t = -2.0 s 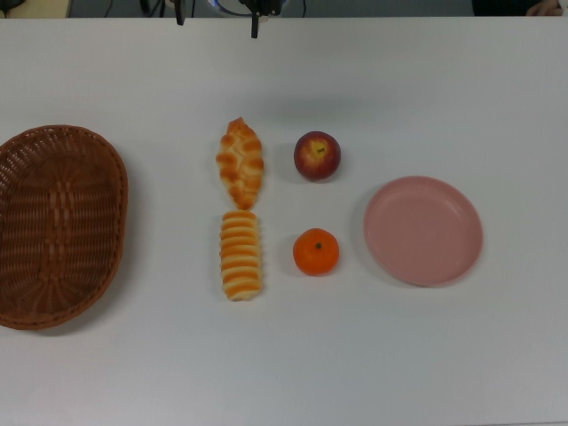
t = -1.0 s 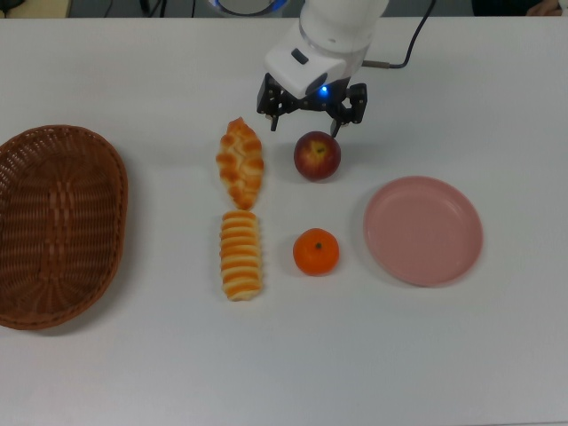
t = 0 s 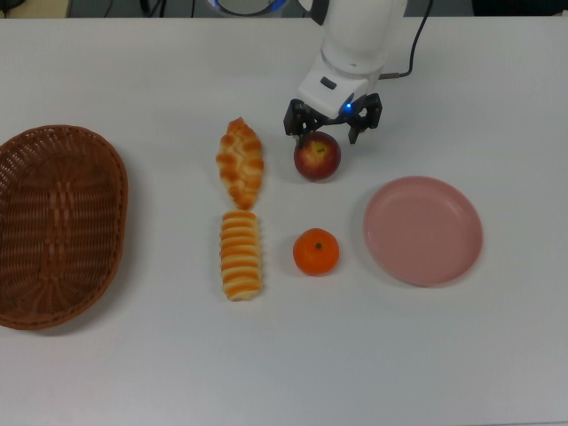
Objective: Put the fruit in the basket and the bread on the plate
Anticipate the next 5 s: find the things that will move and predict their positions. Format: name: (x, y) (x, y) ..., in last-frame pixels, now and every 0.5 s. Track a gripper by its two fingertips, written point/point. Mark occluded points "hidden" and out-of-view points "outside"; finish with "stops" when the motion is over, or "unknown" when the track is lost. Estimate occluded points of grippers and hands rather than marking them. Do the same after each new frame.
red apple: (317, 155) (315, 156) (310, 160) (208, 154) (39, 155) (38, 205) (45, 221) stops
gripper: (302, 144)/(350, 140) (292, 152)/(340, 148) (289, 157)/(331, 154) (185, 145)/(239, 156) (24, 140)/(76, 159) (24, 201)/(68, 218) (24, 204)/(75, 222) (119, 187)/(177, 198) (216, 217)/(268, 224) (215, 235)/(264, 242) (226, 248)/(250, 252)

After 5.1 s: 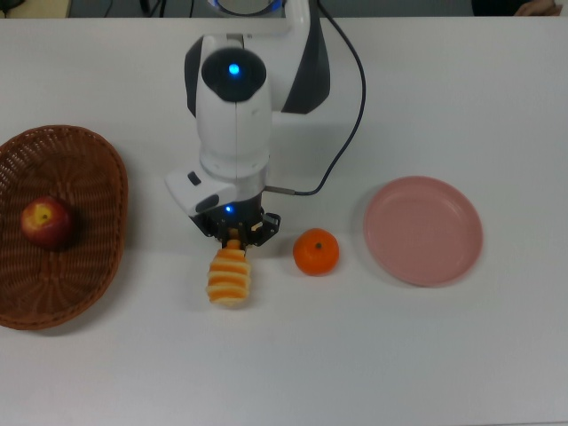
ridged bread roll: (231, 263) (302, 231) (395, 214) (429, 212) (435, 220) (438, 226) stops
orange: (316, 252) (316, 252) (316, 252) (316, 252) (316, 252) (316, 252) (316, 252) (316, 252) (316, 252) (313, 255) (265, 237)
gripper: (227, 249)/(244, 252) (304, 220)/(314, 221) (398, 200)/(407, 201) (424, 204)/(432, 205) (418, 204)/(449, 208) (414, 202)/(469, 208) (342, 207)/(400, 215) (279, 218)/(334, 225) (290, 235)/(342, 240) (290, 257)/(335, 261) (284, 257)/(329, 264)

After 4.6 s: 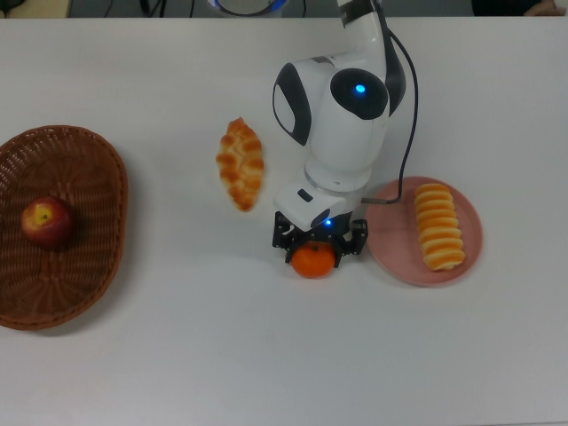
orange: (312, 256) (253, 232) (153, 219) (66, 233) (75, 271) (78, 260) stops
gripper: (291, 259)/(334, 263) (267, 248)/(312, 259) (131, 206)/(178, 221) (39, 238)/(86, 253) (41, 251)/(93, 268) (100, 202)/(158, 214) (224, 144)/(280, 143) (242, 164)/(291, 163) (215, 158)/(264, 159) (208, 150)/(257, 151) (218, 155)/(247, 155)

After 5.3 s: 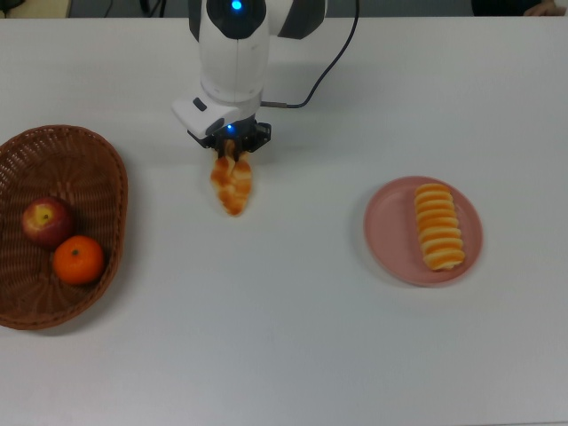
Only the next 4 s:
pointed braided bread: (232, 170) (273, 178) (375, 208) (396, 224) (395, 228) stops
gripper: (222, 157)/(236, 158) (266, 164)/(278, 165) (366, 193)/(377, 194) (390, 216)/(399, 218) (375, 210)/(416, 216) (319, 125)/(379, 132) (198, 54)/(261, 62) (176, 44)/(239, 55) (183, 45)/(245, 55)

